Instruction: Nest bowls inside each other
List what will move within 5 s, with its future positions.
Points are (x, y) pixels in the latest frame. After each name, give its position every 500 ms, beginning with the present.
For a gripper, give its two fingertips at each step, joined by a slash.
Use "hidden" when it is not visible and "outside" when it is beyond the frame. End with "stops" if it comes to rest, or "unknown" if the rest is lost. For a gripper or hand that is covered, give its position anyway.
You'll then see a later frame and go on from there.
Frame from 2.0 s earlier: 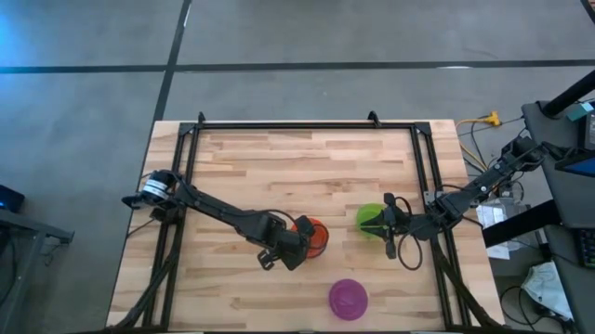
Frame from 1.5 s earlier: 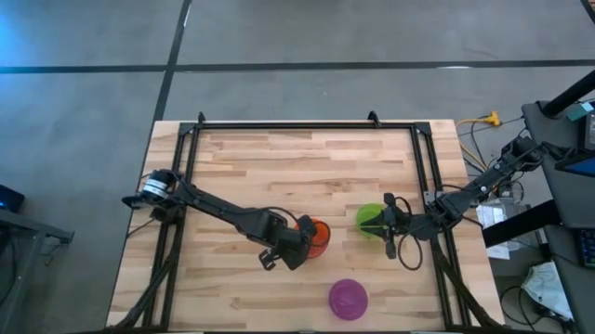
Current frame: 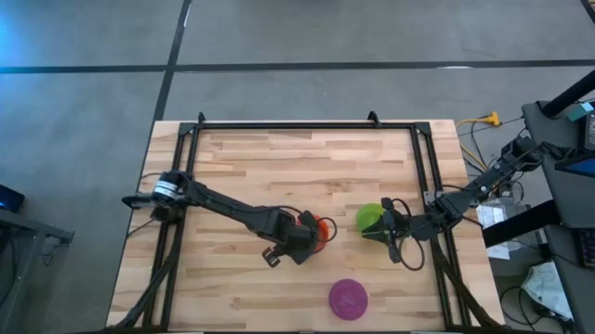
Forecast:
green bowl: (374, 220) (374, 220) (374, 220) (374, 220) (374, 220) (374, 220) (374, 220) (373, 221) (367, 220) (344, 230) (325, 238)
robot's left gripper: (300, 245)/(300, 245) (301, 245)/(299, 246) (304, 245)/(301, 248) (303, 246)/(300, 249) (276, 247)/(274, 251) (280, 220)/(281, 225) (275, 221)/(275, 225) (276, 225)/(276, 230) (276, 229)/(276, 234) (273, 241)/(272, 245) (266, 230)/(267, 235)
robot's right gripper: (362, 236)/(362, 233) (362, 236)/(362, 233) (362, 236)/(362, 233) (362, 236)/(362, 233) (362, 226)/(362, 223) (368, 231)/(369, 223) (363, 237)/(364, 230) (364, 238)/(365, 235) (361, 236)/(361, 236) (344, 247)/(344, 247) (325, 254)/(325, 254)

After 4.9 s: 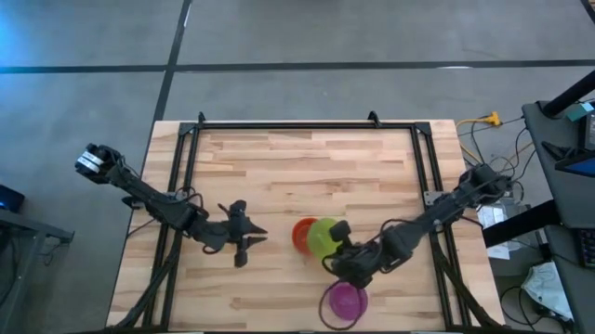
green bowl: (326, 238) (318, 234) (311, 230) stops
robot's left gripper: (268, 233)/(268, 237) (267, 230)/(267, 234) (267, 230)/(267, 234) (267, 230)/(267, 234) (267, 230)/(267, 234) (267, 230)/(267, 234) (267, 230)/(267, 234) (267, 230)/(267, 234) (268, 234)/(268, 238) (279, 253)/(278, 257) (278, 254)/(277, 261)
robot's right gripper: (331, 255)/(331, 255) (315, 245)/(315, 245) (316, 246)/(316, 246) (317, 247)/(316, 245) (314, 249)/(313, 245) (315, 248)/(314, 245) (317, 249)/(316, 247) (317, 249)/(317, 247) (333, 259)/(332, 255) (349, 281)/(347, 276) (342, 283)/(340, 276)

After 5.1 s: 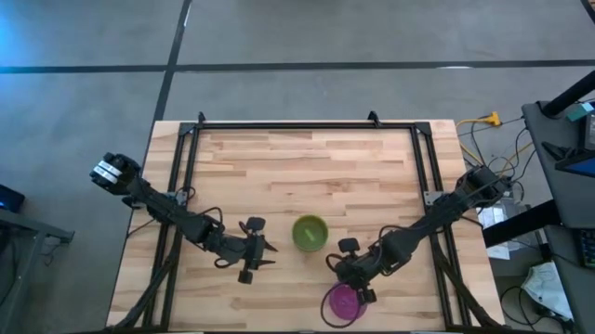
purple bowl: (348, 299) (349, 297) (349, 295) (336, 277) (318, 250) (312, 231) stops
robot's left gripper: (278, 253)/(277, 262) (278, 249)/(275, 262) (278, 248)/(276, 262) (278, 247)/(276, 261) (274, 231)/(275, 244) (263, 223)/(265, 236) stops
robot's right gripper: (342, 283)/(340, 276) (342, 283)/(340, 276) (341, 277)/(341, 277) (332, 263)/(332, 263) (312, 230)/(312, 230) (313, 212)/(313, 212) (309, 210)/(309, 210) (310, 216)/(310, 216) (309, 219)/(309, 216) (308, 219)/(309, 215) (319, 232)/(318, 230)

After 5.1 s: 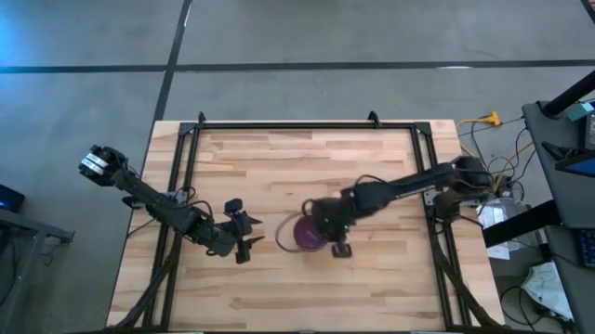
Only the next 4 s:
robot's left gripper: (263, 223)/(265, 236) (279, 211)/(281, 226) (263, 160)/(268, 174) (237, 180)/(237, 181) (241, 193)/(241, 193) (242, 199)/(242, 199) stops
robot's right gripper: (324, 240)/(323, 237) (320, 246)/(319, 243) (379, 169)/(378, 168) (399, 185)/(399, 185) (376, 197)/(376, 197) stops

